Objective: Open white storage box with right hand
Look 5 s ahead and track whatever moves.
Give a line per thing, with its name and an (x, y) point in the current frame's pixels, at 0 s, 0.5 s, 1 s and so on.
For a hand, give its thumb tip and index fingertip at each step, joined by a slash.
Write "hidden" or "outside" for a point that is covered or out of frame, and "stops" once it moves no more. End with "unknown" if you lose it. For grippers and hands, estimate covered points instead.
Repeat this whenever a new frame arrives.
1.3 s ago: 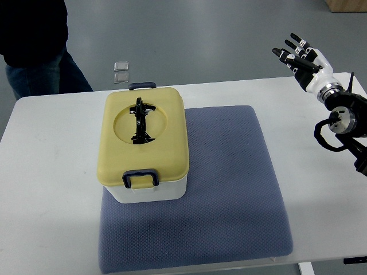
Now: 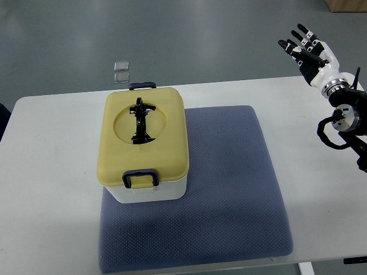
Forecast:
yellow box lid with black handle: (143, 135) (143, 135) (143, 135) (143, 135) (143, 135) (143, 135) (143, 135) (143, 135) (143, 135) (139, 126) (134, 115)
white and black five-fingered robot hand: (290, 50)/(279, 42) (292, 43)/(282, 34) (270, 29)/(272, 17) (215, 50)/(214, 20) (179, 79)/(154, 47) (150, 109)/(97, 78) (153, 118)/(106, 103) (155, 124)/(117, 123) (150, 121)/(131, 126) (150, 105)/(133, 108) (151, 85)/(132, 86)

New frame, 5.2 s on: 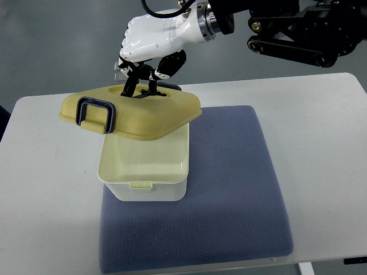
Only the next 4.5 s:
yellow box lid with black handle: (132, 110) (206, 77) (249, 89) (261, 118) (247, 142) (238, 159) (234, 165) stops
white and black five-fingered robot hand: (151, 77)/(132, 77) (226, 48)/(210, 47) (267, 63)/(252, 63) (278, 96)/(264, 95) (262, 120)/(248, 119) (251, 137)/(230, 130) (249, 144)/(209, 124) (231, 99)/(195, 51) (237, 23)/(245, 7) (245, 25)/(264, 13)

